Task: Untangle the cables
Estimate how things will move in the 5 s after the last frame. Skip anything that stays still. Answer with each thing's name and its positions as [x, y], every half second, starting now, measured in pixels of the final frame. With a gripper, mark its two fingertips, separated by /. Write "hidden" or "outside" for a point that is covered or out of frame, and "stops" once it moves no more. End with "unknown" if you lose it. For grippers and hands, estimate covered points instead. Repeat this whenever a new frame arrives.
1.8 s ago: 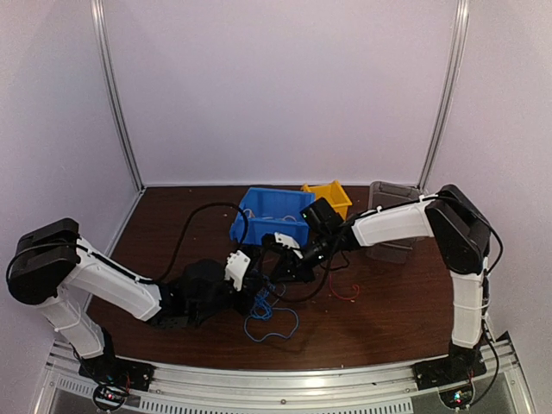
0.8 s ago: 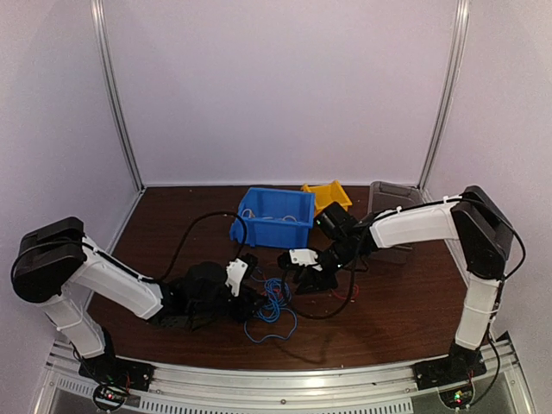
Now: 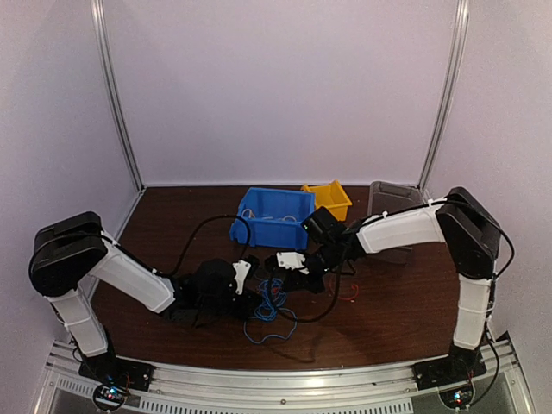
red cable: [338, 289] [326, 266] [327, 262] [323, 233] [318, 183] [322, 148] [342, 121] [361, 111] [357, 123] [356, 126] [351, 133]
blue cable: [271, 292] [273, 281] [283, 279] [307, 267] [317, 254] [323, 232] [327, 210] [352, 201] [355, 213] [352, 216] [349, 220]
blue cable: [270, 319] [269, 312] [273, 304] [305, 298] [326, 296] stops
blue cable: [271, 299] [271, 291] [279, 288] [306, 281] [324, 274] stops
robot's left gripper: [260, 298]/[262, 299] [264, 282]/[264, 282] [266, 252]/[269, 253] [228, 281]/[240, 286] [282, 249]/[294, 258] [317, 253]/[328, 260] [309, 275]/[309, 275] [303, 249]/[315, 256] [341, 184]/[365, 198] [343, 191]/[358, 194] [341, 202]/[359, 209]
robot's right gripper: [283, 290]/[283, 290] [306, 239]/[306, 239] [333, 207]/[333, 207] [332, 170]/[332, 170] [333, 116]/[333, 116] [344, 85]/[344, 85] [366, 50]/[366, 50] [388, 32]/[388, 32] [377, 56]/[377, 56] [377, 57]/[377, 57] [371, 65]/[371, 65]

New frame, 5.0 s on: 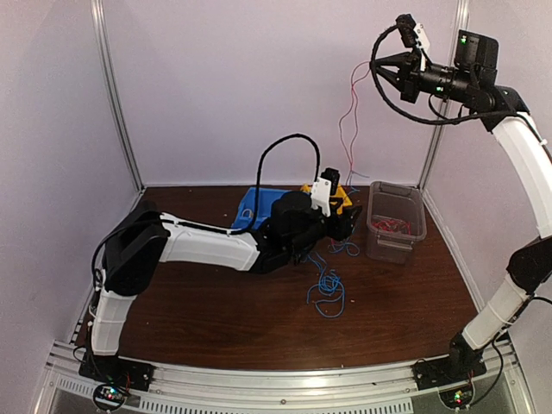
red cable: [350, 134] [346, 138] [352, 115] [403, 106] [410, 118] [387, 186] [379, 215] [376, 220] [379, 219] [379, 219] [379, 209]
blue cable: [348, 221] [341, 223] [331, 238] [327, 240] [317, 247] [315, 247] [310, 249] [307, 251] [300, 256] [298, 257] [299, 251]
robot's left gripper: [342, 201]/[360, 208] [343, 190]/[354, 192] [334, 201]/[334, 201] [291, 260]/[291, 260] [288, 265]/[288, 265] [292, 265]/[292, 265] [290, 265]/[290, 265] [283, 268]/[283, 268] [264, 271]/[264, 271] stops
robot's right gripper: [370, 65]/[370, 65] [365, 70]/[365, 70] [381, 50]/[381, 50] [438, 19]/[438, 19] [452, 19]/[452, 19] [414, 140]/[414, 140] [397, 175]/[415, 167] [355, 206]/[360, 193] [346, 230]/[351, 214] [353, 239]/[356, 224] [355, 226]/[355, 226]

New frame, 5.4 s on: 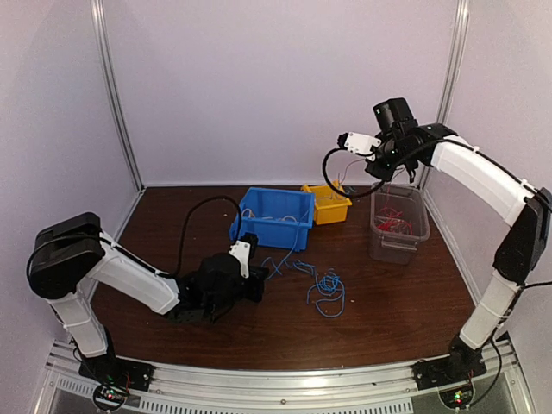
red cable: [376, 180] [394, 181] [412, 182] [399, 212] [394, 223] stops
blue cable: [299, 234] [262, 256] [225, 279] [236, 280] [248, 273] [257, 264] [258, 251] [277, 204] [288, 149] [320, 99] [317, 151]
robot's left gripper: [267, 270]/[267, 270] [246, 278]/[246, 278] [207, 272]/[207, 272] [225, 271]/[225, 271] [244, 264]/[244, 264] [262, 243]/[262, 243] [271, 201]/[271, 201] [262, 186]/[262, 186] [239, 191]/[254, 193] [218, 232]/[236, 232] [213, 233]/[230, 232]
robot's right gripper: [371, 163]/[371, 163] [413, 149]/[413, 149] [420, 161]/[420, 161] [393, 196]/[394, 195] [384, 200]/[396, 190] [321, 239]/[322, 220] [291, 242]/[290, 223] [269, 221]/[269, 211] [272, 182]/[272, 182] [328, 80]/[328, 80] [325, 124]/[325, 124]

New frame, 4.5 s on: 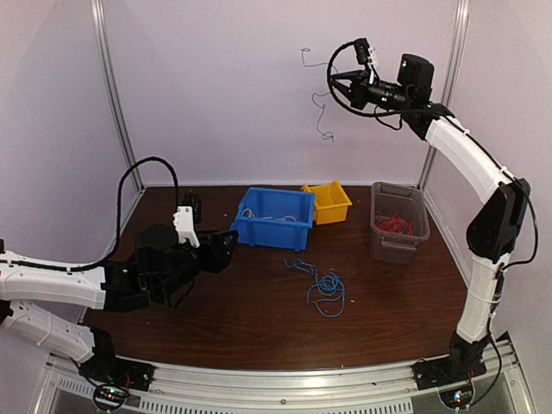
blue cable: [320, 96] [317, 148] [321, 177] [326, 196] stops
blue cable: [326, 296] [326, 296] [326, 296] [326, 296] [326, 296] [326, 296] [326, 296] [326, 270] [329, 219] [348, 117] [336, 131]
robot's left gripper: [218, 232]/[236, 232] [213, 233]/[230, 232] [213, 235]/[231, 235] [217, 240]/[235, 240] [239, 251]/[259, 255] [255, 266]/[274, 271] [255, 267]/[273, 272] [261, 270]/[281, 276] [285, 258]/[305, 268] [292, 266]/[310, 277] [282, 270]/[300, 280]
robot's right gripper: [328, 80]/[328, 80] [325, 124]/[325, 124] [327, 160]/[327, 160] [327, 196]/[336, 193] [341, 194]/[350, 187] [332, 275]/[336, 262] [326, 276]/[328, 269] [325, 252]/[325, 252] [335, 145]/[335, 145] [365, 41]/[365, 41] [347, 79]/[347, 79]

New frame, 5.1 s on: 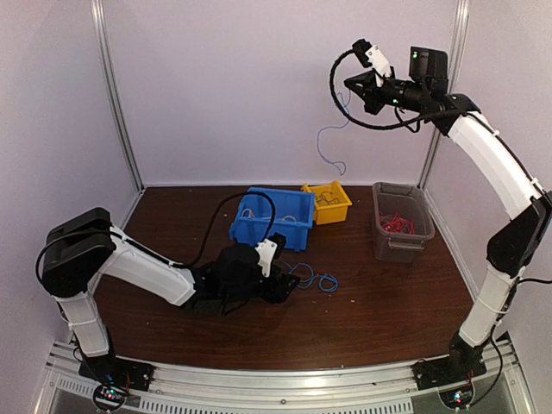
blue cable: [334, 134] [340, 165] [330, 185] [329, 198] stops
blue cable: [313, 279] [313, 279] [313, 279] [313, 279] [313, 279] [312, 279] [311, 279] [311, 278] [311, 276] [307, 270] [320, 231]
robot's left gripper: [281, 270]/[299, 280] [281, 272]/[299, 281] [279, 274]/[297, 284] [275, 277]/[293, 286] [275, 277]/[293, 286] [265, 270]/[285, 277] [259, 272]/[280, 278] [258, 273]/[279, 278] [255, 275]/[275, 279] [257, 275]/[277, 278] [273, 267]/[290, 274]
robot's right gripper: [347, 83]/[347, 83] [348, 116]/[348, 116] [337, 155]/[337, 155] [328, 195]/[336, 192] [337, 170]/[347, 165] [337, 260]/[338, 247] [330, 283]/[330, 274] [327, 278]/[328, 272] [325, 277]/[325, 275] [325, 256]/[325, 256] [325, 187]/[325, 187]

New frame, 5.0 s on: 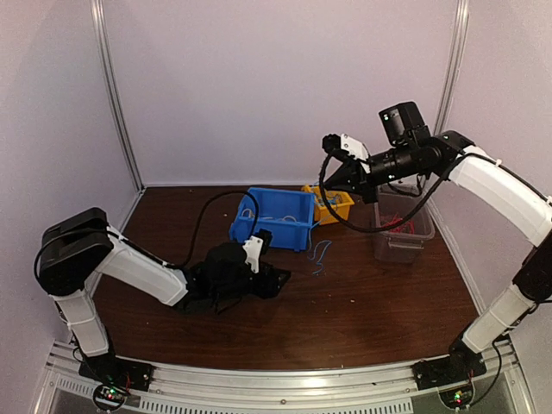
blue cable: [320, 230] [316, 210] [317, 216] [321, 219] [318, 209] [314, 198] [316, 201] [311, 175] [326, 140] [333, 168] [329, 193]
robot's left gripper: [273, 267]/[290, 274] [284, 247]/[303, 257] [304, 254]/[318, 269] [317, 258]/[328, 275] [300, 277]/[313, 293] [301, 241]/[321, 254] [304, 246]/[311, 250] [300, 258]/[300, 258] [289, 270]/[294, 272] [277, 266]/[288, 272] [274, 266]/[286, 272]
robot's right gripper: [325, 187]/[325, 187] [324, 170]/[324, 170] [323, 167]/[323, 167] [322, 169]/[322, 169] [323, 166]/[323, 166] [321, 167]/[321, 167] [319, 168]/[319, 168] [320, 136]/[320, 136] [341, 99]/[341, 99] [338, 145]/[338, 145] [332, 195]/[340, 190]

